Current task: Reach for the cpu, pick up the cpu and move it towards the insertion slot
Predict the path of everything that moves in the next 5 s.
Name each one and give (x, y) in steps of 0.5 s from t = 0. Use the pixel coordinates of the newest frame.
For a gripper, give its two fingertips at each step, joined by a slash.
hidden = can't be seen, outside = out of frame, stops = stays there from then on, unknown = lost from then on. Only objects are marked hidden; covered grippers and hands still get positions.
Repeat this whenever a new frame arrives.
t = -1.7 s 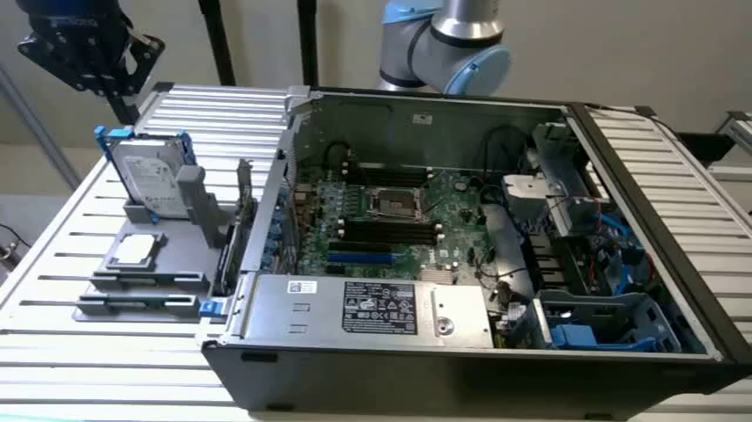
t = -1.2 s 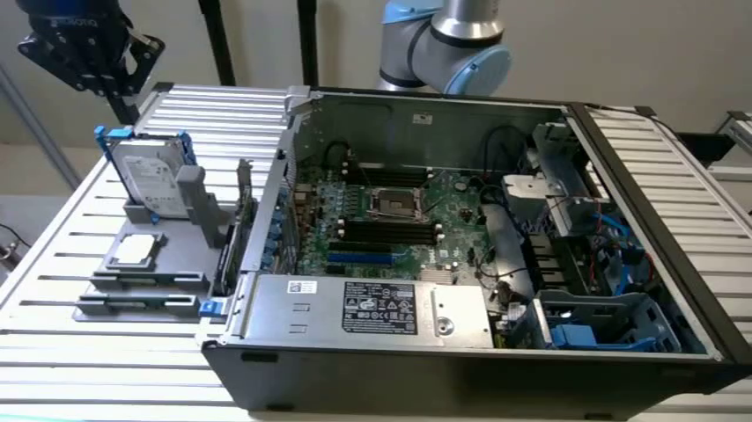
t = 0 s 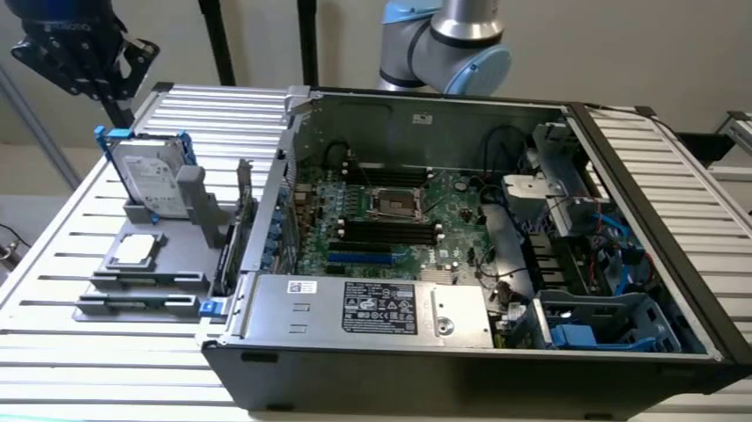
black two-finger gripper: (121, 125)/(128, 125) (108, 134)/(115, 134) (95, 141)/(102, 141) (81, 148)/(88, 148) (78, 151)/(85, 151) (74, 154)/(81, 154) (71, 157)/(78, 157) (64, 158)/(82, 158) (54, 157)/(91, 157) (50, 158)/(99, 159) (54, 163)/(105, 164)

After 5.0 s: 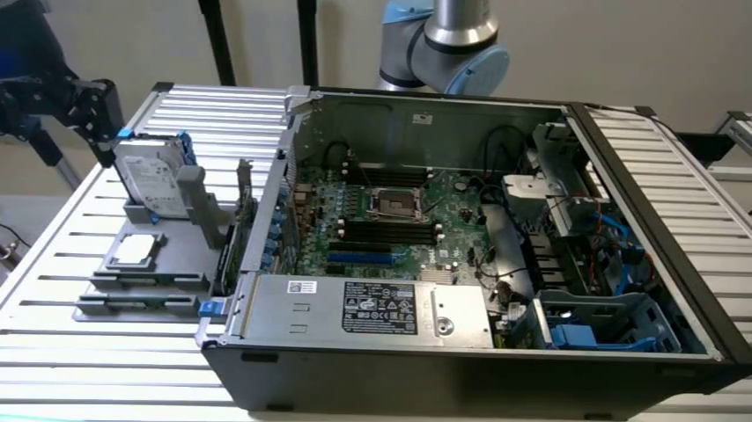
black two-finger gripper: (54, 163)/(105, 164) (59, 169)/(109, 171) (64, 175)/(113, 177) (69, 181)/(116, 183) (73, 186)/(120, 189) (77, 192)/(124, 194) (80, 197)/(127, 199) (84, 202)/(130, 204) (87, 207)/(132, 209) (91, 212)/(135, 214) (95, 217)/(138, 219)

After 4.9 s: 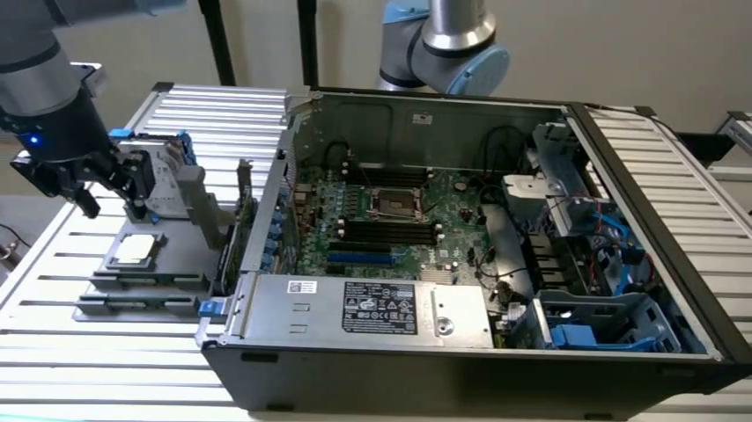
black two-finger gripper: (94, 216)/(137, 218) (97, 220)/(140, 222) (100, 224)/(143, 227) (101, 229)/(146, 231) (100, 233)/(148, 235) (99, 237)/(151, 239) (99, 241)/(153, 243) (101, 244)/(154, 245) stops

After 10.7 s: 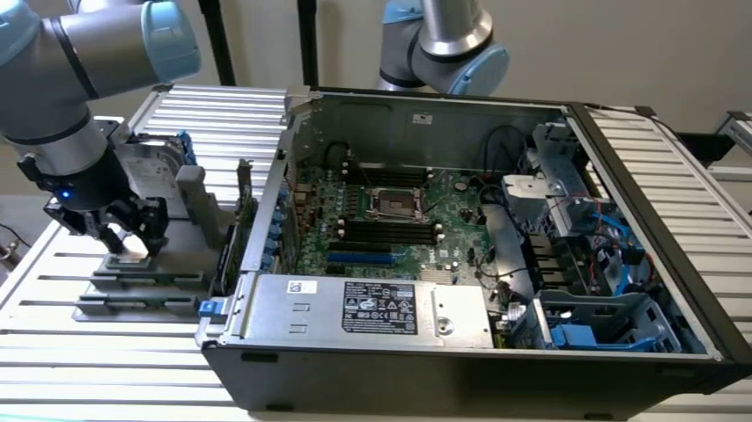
silver square CPU: (134, 250) (134, 250) (134, 250) (134, 249) (133, 248) (128, 242) (122, 233) (116, 222) (113, 211) (118, 198) (128, 186)
black two-finger gripper: (119, 252)/(153, 253) (119, 252)/(153, 253) (119, 252)/(152, 253) (119, 251)/(152, 253) (118, 250)/(151, 251) (113, 245)/(147, 247) (108, 237)/(142, 238) (102, 227)/(136, 228) (97, 216)/(133, 217) (101, 204)/(138, 205) (110, 192)/(148, 193)

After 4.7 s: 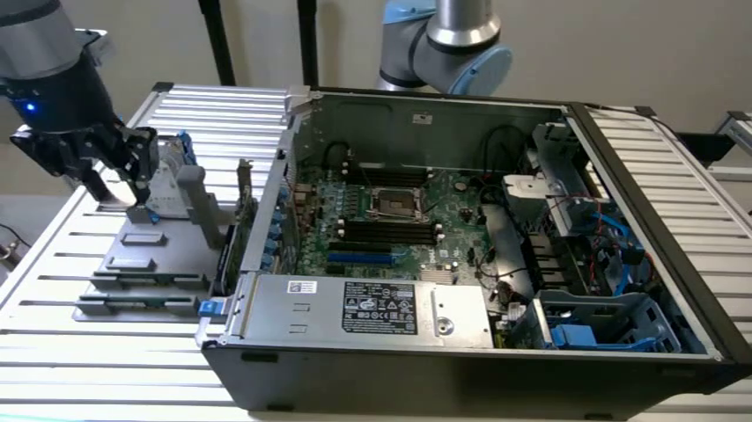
silver square CPU: (120, 193) (133, 182) (146, 170) (160, 158) (173, 147) (193, 141) (214, 137) (236, 134) (258, 134) (279, 134) (300, 134)
black two-finger gripper: (102, 199)/(140, 200) (115, 187)/(154, 188) (127, 174)/(167, 176) (140, 161)/(181, 164) (153, 149)/(195, 151) (172, 142)/(216, 145) (193, 138)/(237, 141) (214, 136)/(259, 138) (235, 137)/(280, 139) (257, 137)/(302, 139) (278, 138)/(323, 140)

